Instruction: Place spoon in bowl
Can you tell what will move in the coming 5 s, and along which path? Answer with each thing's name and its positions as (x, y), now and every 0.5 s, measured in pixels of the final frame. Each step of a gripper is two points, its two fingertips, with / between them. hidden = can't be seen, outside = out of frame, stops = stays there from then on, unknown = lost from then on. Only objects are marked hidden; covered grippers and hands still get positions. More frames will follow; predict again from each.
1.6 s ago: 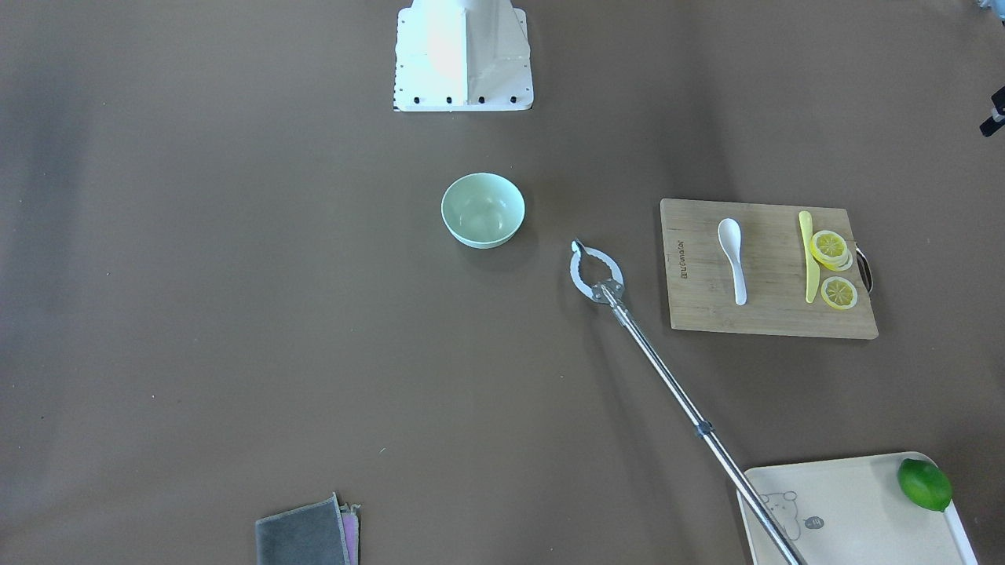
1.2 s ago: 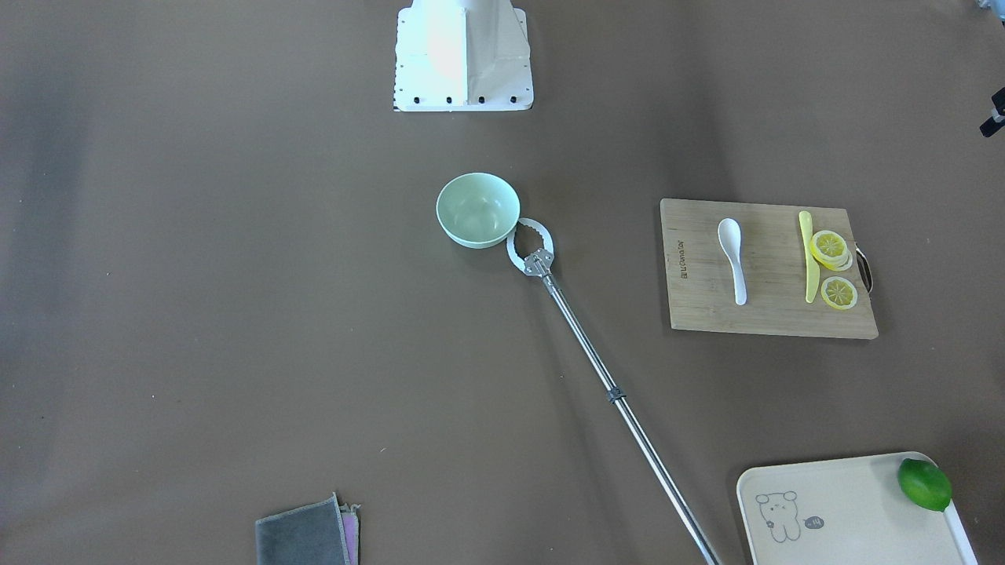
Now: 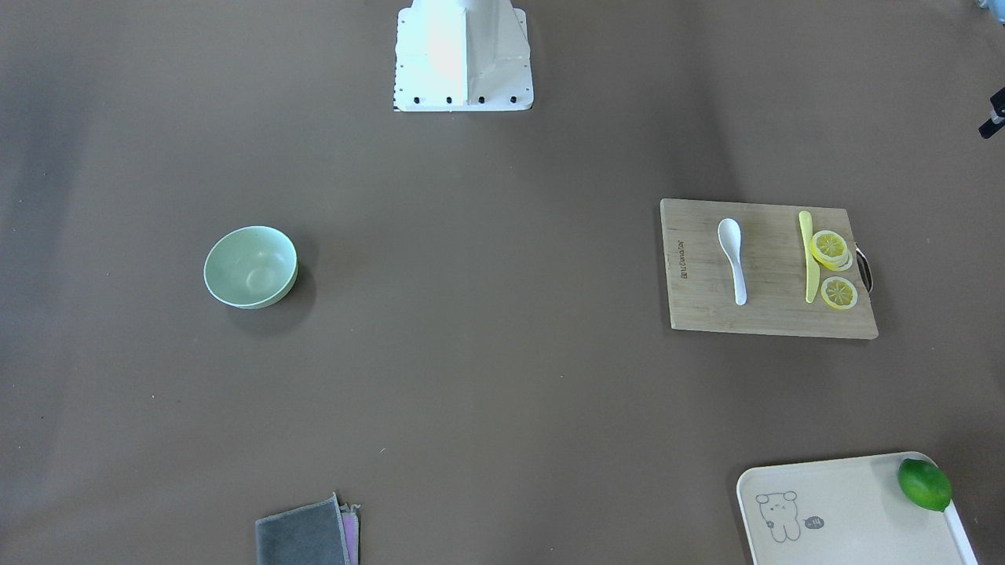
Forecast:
pale green bowl: (251, 267) (251, 267) (251, 267) (251, 267) (251, 267) (251, 267) (265, 264) (316, 255) (367, 238) (417, 217) (445, 206)
white spoon: (733, 257) (733, 257) (733, 257) (733, 257) (733, 257) (733, 257) (733, 257) (733, 257) (733, 257) (733, 257) (688, 247)
robot's left gripper: outside/(984, 136) outside/(978, 131) outside/(974, 130) (996, 165)/(949, 153) (920, 205)/(871, 194) (879, 220)/(830, 211) (873, 225)/(824, 216) (818, 254)/(770, 249) (768, 270)/(725, 266) (754, 278)/(719, 275) (731, 273)/(722, 272)
robot's right gripper: outside outside outside (6, 206)/outside (145, 244)/(102, 255) (222, 255)/(185, 262) (232, 266)/(214, 269) (263, 264)/(261, 264) (361, 229)/(359, 230) (404, 210)/(402, 211) (419, 205)/(400, 206)

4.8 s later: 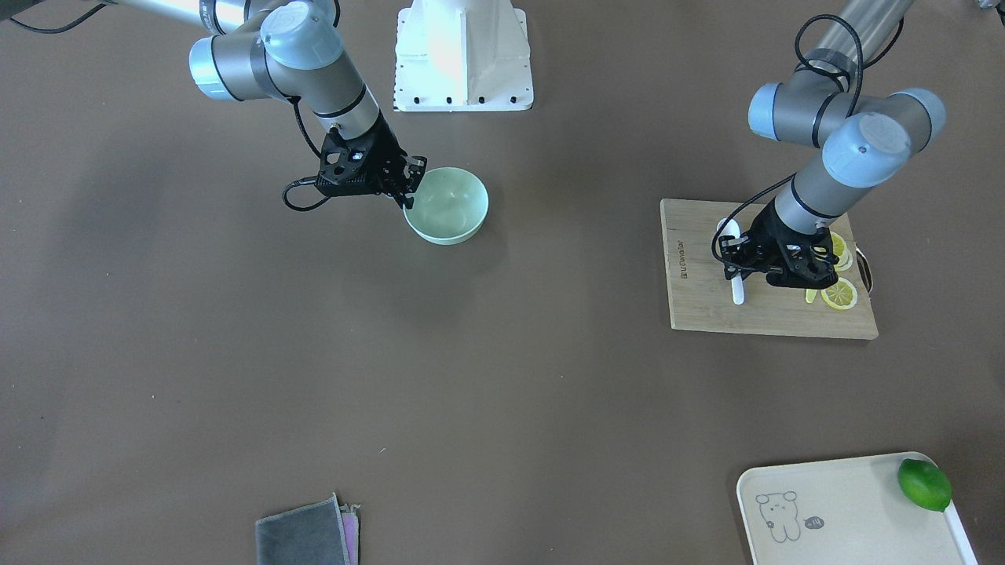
white spoon: (733, 257) (634, 234) (535, 210) (461, 197) (455, 211) (449, 224) stops
robot's left gripper: (737, 276)/(728, 276) (696, 266)/(687, 265) (556, 232)/(547, 231) (458, 211)/(445, 210) (506, 243)/(457, 236) (722, 273)/(667, 259) (918, 236)/(859, 218) (982, 187)/(927, 171) outside/(953, 160) stops
robot's right gripper: (410, 208)/(406, 208) (421, 199)/(381, 203) (338, 214)/(286, 218) (256, 230)/(201, 235) (225, 234)/(169, 238) (120, 236)/(58, 244) outside outside outside stops

